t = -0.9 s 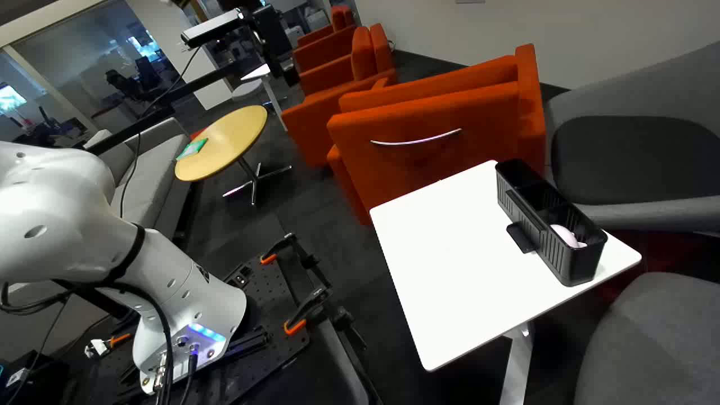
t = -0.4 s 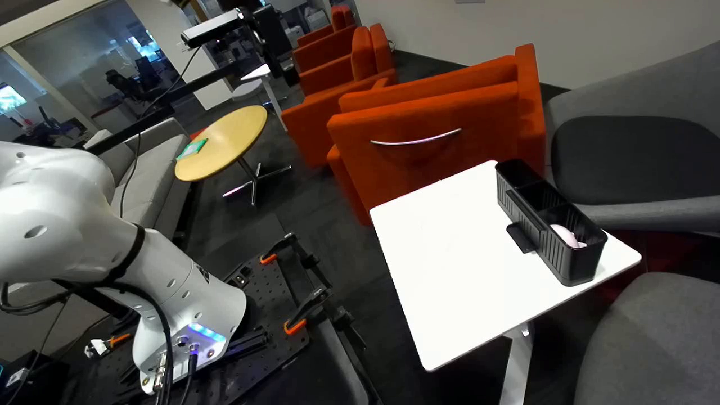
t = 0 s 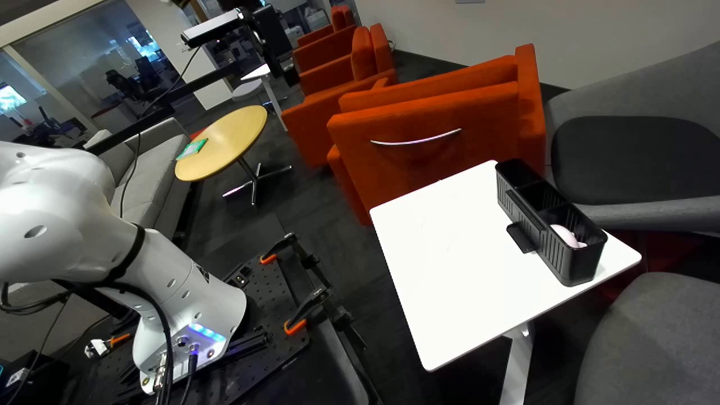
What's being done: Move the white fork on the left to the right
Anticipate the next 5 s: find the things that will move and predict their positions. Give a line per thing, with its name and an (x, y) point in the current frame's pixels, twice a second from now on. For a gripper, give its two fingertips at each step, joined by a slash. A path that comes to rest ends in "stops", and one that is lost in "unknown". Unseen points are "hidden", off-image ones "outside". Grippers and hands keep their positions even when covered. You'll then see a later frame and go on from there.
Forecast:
gripper: (297, 83)/(282, 75) (297, 83)/(282, 75) (316, 79)/(305, 68) (402, 125)/(400, 100) (415, 135)/(421, 109) (424, 147)/(433, 121) (439, 172)/(452, 146) (445, 185)/(460, 160) (445, 195)/(460, 172) (449, 200)/(465, 178) (455, 201)/(464, 188)

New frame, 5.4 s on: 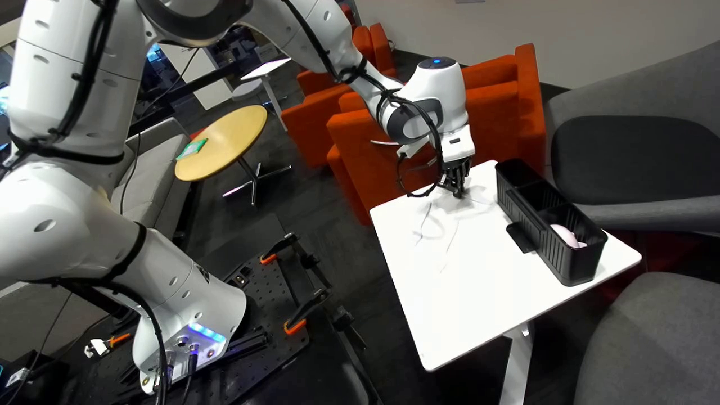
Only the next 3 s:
white plastic fork: (461, 196) (450, 215) (438, 234) (429, 253) (445, 266) (461, 270) (467, 271)
gripper: (459, 196)/(461, 193) (454, 180)/(456, 178) (434, 198)/(438, 196) (425, 252)/(430, 251) (445, 271)/(451, 271) (460, 265)/(466, 264) (462, 272)/(473, 271)

